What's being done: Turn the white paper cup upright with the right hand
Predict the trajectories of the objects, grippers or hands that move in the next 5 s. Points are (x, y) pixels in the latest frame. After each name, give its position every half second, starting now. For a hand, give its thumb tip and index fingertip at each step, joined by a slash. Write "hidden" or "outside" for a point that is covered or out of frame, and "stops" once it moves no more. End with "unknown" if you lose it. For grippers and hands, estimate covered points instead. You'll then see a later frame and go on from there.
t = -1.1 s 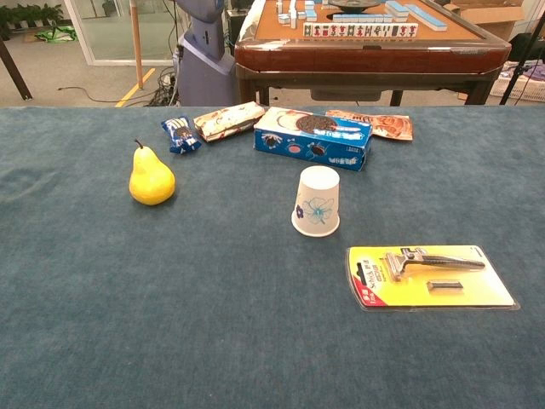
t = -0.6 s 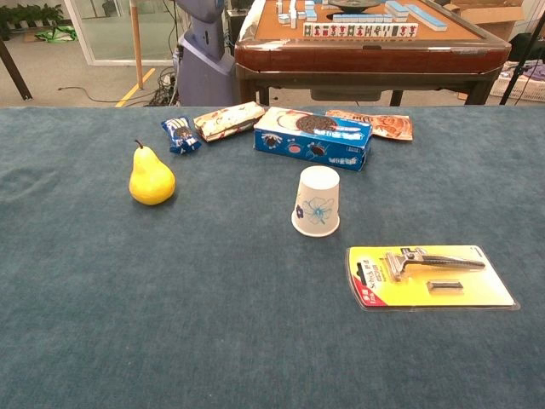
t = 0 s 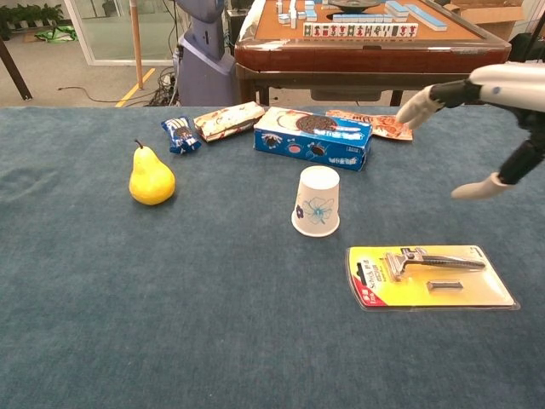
white paper cup with flower print: (317, 201) (317, 201) (316, 201) (318, 195) (343, 177) (388, 166) (388, 174) (360, 171) stops
white five-fingered robot hand: (453, 195)/(398, 119) (370, 195)/(328, 141) (336, 197)/(304, 159) (326, 194)/(303, 164) (351, 177)/(327, 152) (396, 167)/(363, 148) (401, 176)/(361, 144) (392, 173)/(345, 113) (408, 172)/(378, 121) (391, 187)/(368, 142) (379, 187)/(363, 150)

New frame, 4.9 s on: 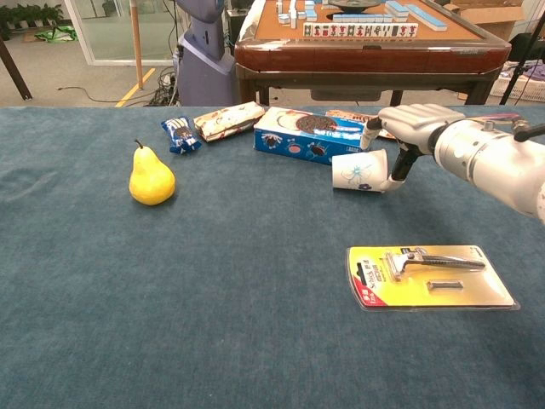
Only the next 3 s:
white paper cup with flower print: (360, 171) (362, 175) (357, 158) (375, 147) (357, 170) (368, 180) (365, 180)
white five-fingered robot hand: (380, 187)/(363, 148) (377, 187)/(366, 156) (373, 161)/(357, 139) (393, 141)/(359, 126) (392, 168)/(323, 149) (382, 157)/(321, 115) (483, 145)/(437, 77)

